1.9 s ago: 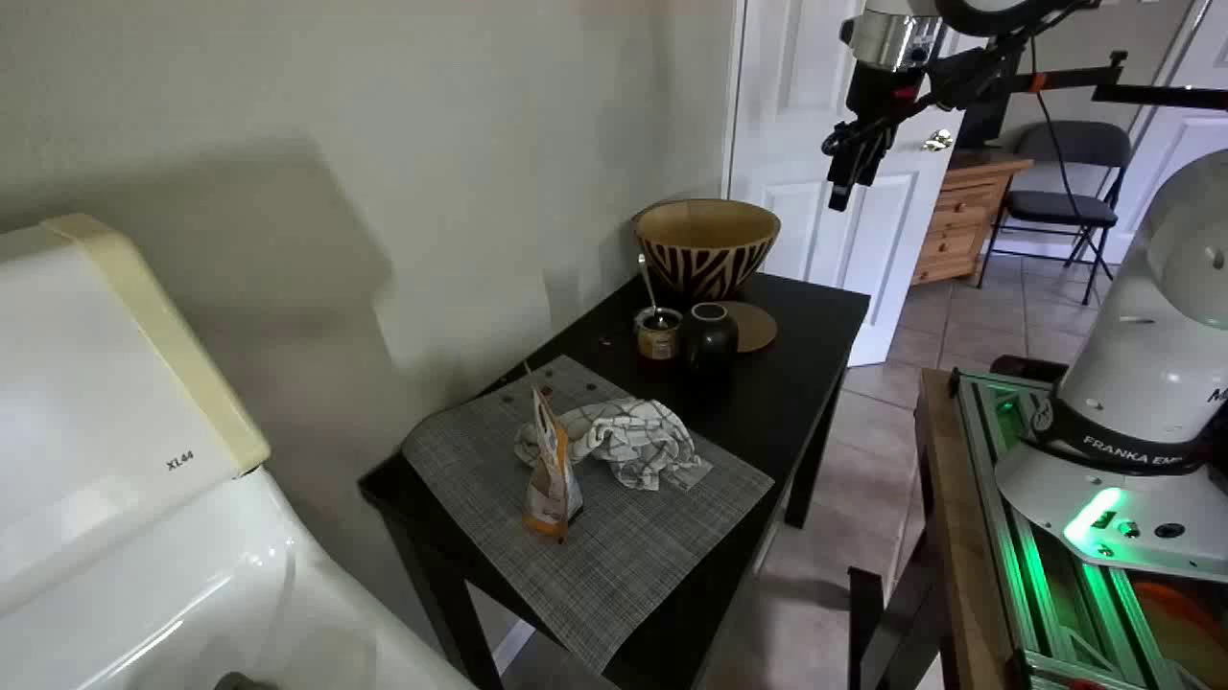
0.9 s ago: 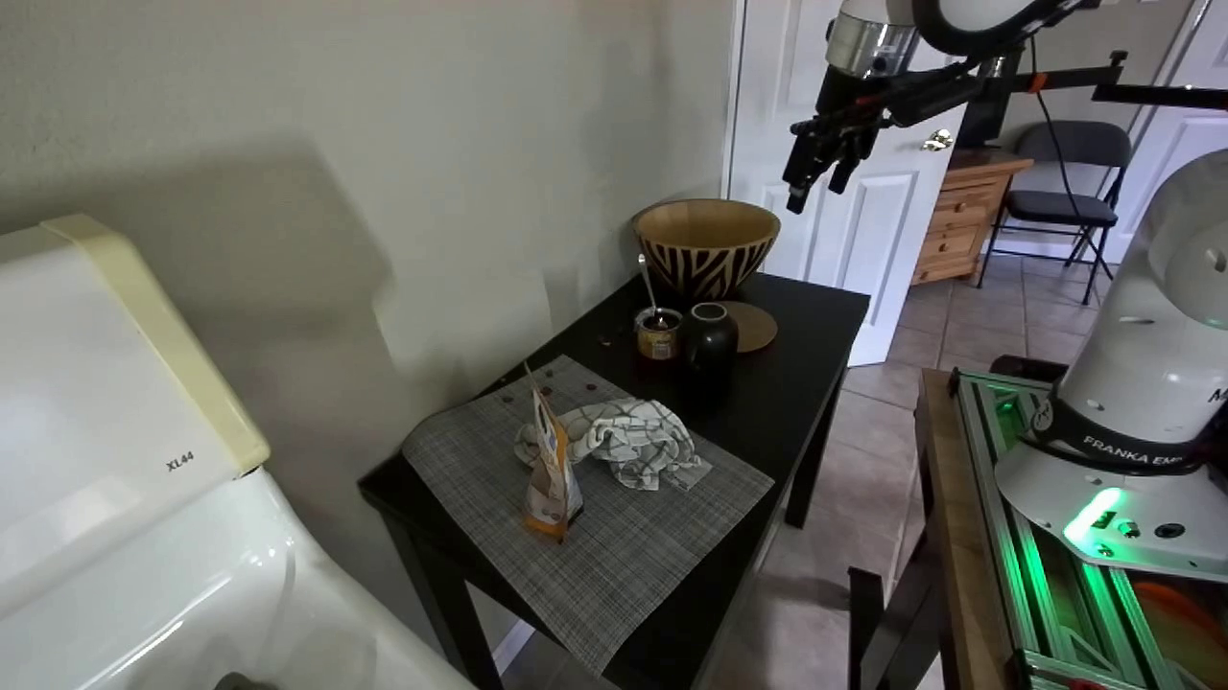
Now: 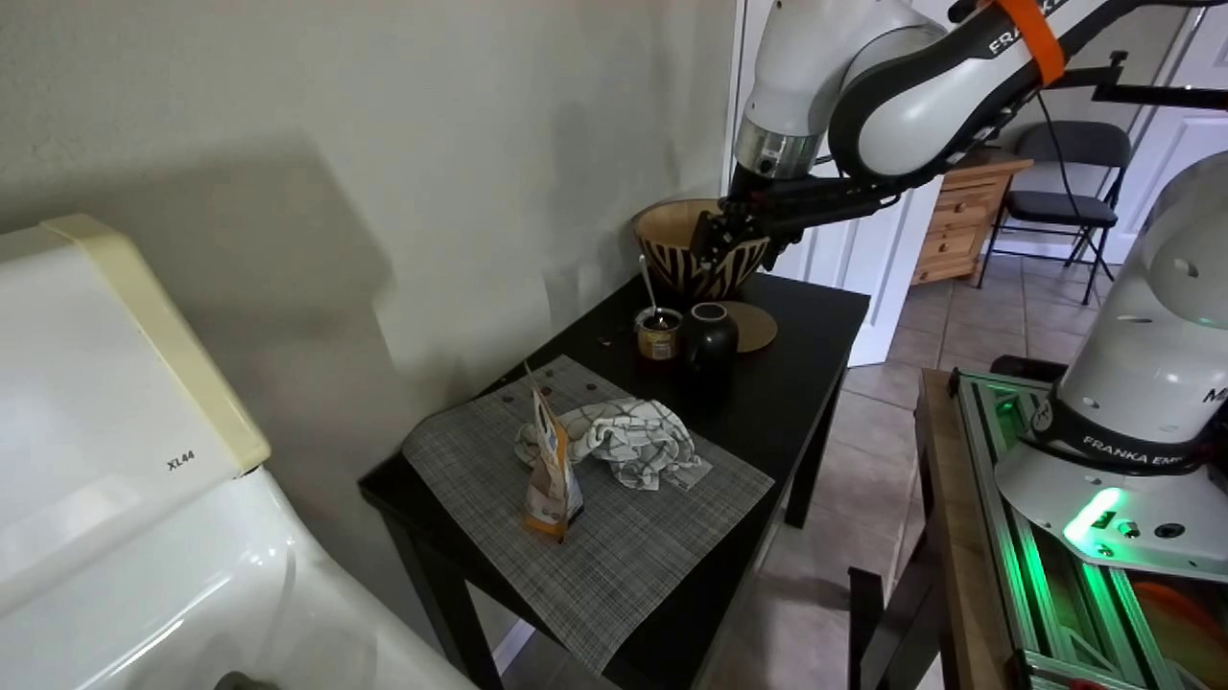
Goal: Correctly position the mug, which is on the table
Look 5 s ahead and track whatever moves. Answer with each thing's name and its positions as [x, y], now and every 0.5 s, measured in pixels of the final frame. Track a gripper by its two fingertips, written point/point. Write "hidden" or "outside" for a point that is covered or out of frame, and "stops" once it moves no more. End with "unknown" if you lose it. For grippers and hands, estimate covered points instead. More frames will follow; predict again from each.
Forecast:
gripper: [763, 267]/[709, 279] [764, 271]/[709, 287] [764, 317]/[709, 338] [755, 338]/[698, 353] [752, 339]/[695, 349] [733, 334]/[678, 341] [711, 361]/[659, 367] [705, 371]/[654, 377] [696, 375]/[659, 379] [679, 377]/[672, 378] [677, 383]/[661, 384]

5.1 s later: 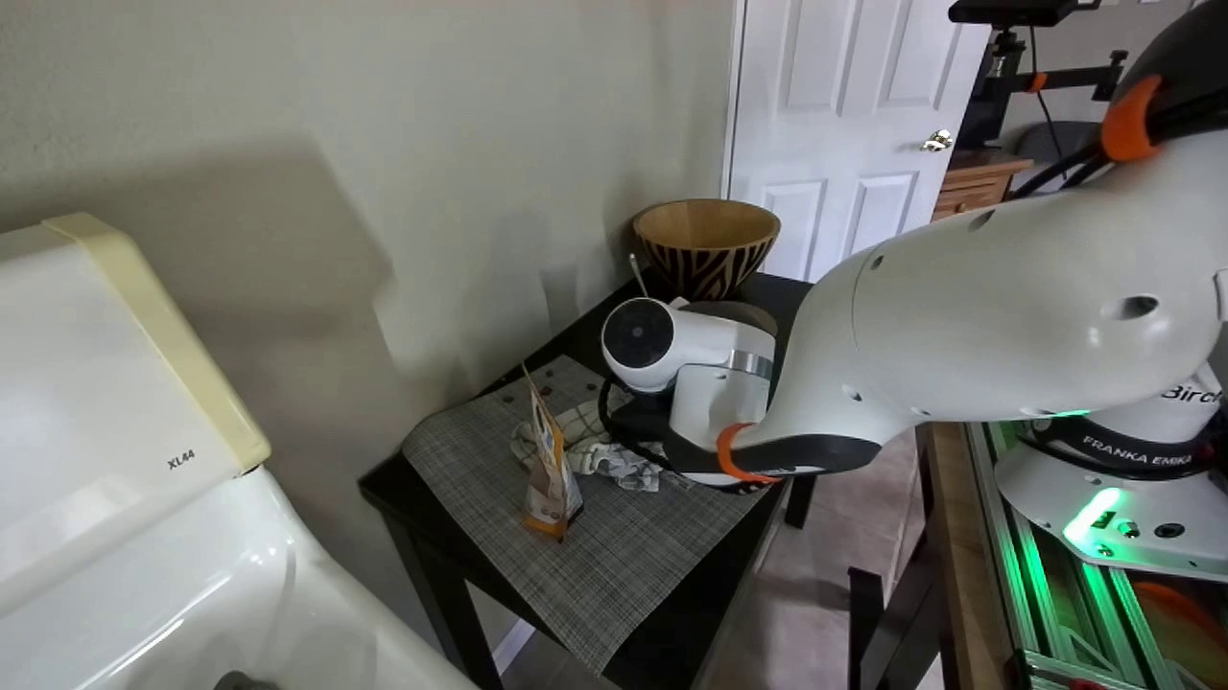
gripper: [678, 381]/[653, 383] [687, 365]/[636, 365] [702, 358]/[652, 355] [719, 361]/[669, 356] [743, 361]/[692, 354] [741, 371]/[690, 363] [733, 371]/[685, 366] [719, 369]/[699, 367] [713, 369]/[701, 368] [698, 377]/[686, 376] [688, 377]/[675, 375]

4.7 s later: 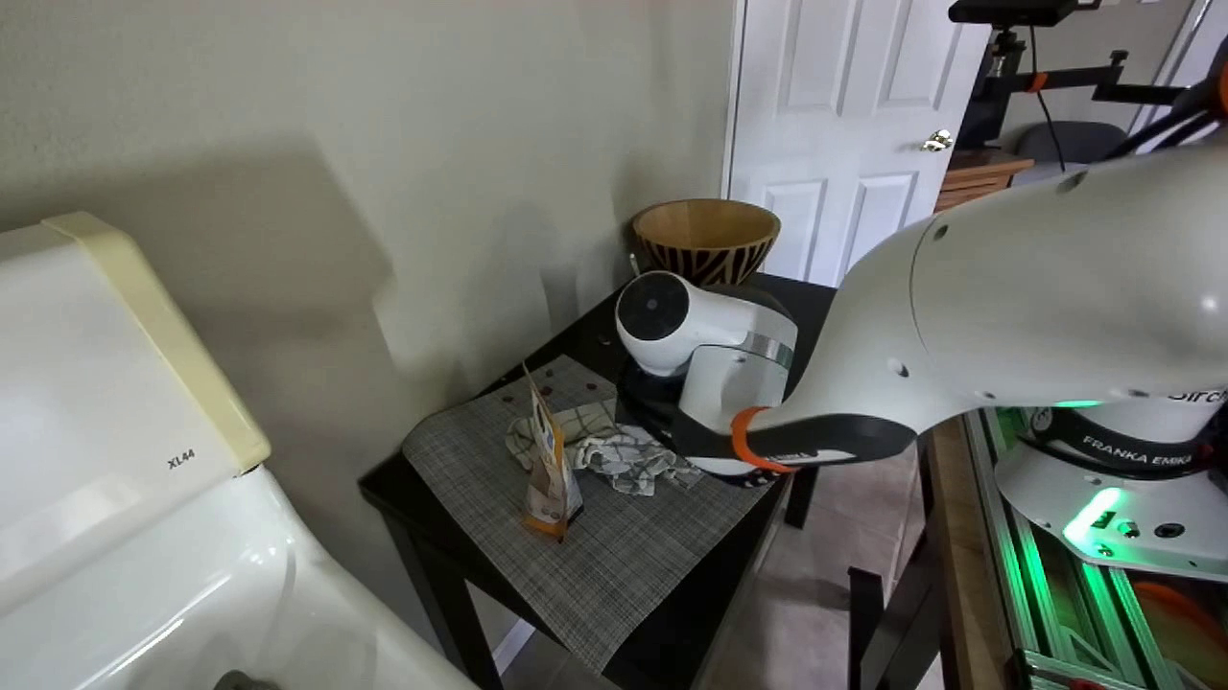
gripper: [692, 378]/[680, 377] [684, 368]/[671, 366] [672, 348]/[659, 344] [669, 353]/[656, 348] [678, 341]/[666, 335] [677, 341]/[664, 334] [682, 337]/[671, 330] [685, 335]/[674, 328] [671, 326]/[660, 319] [673, 333]/[662, 327] [663, 329]/[653, 323]

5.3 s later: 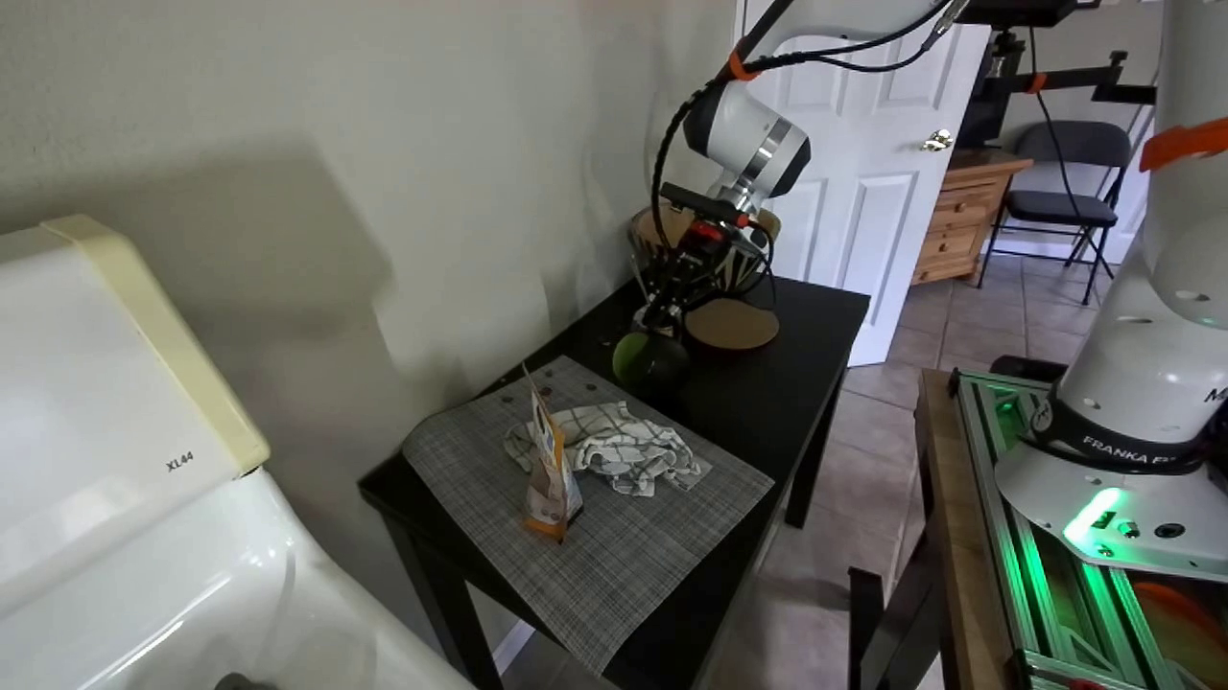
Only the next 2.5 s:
black mug with green interior: [650, 362] [672, 357] [689, 358] stops
gripper: [661, 327]/[651, 321] [686, 330]/[675, 326] [712, 342]/[701, 338] [710, 343]/[696, 338] [729, 350]/[688, 337] [731, 330]/[682, 314]

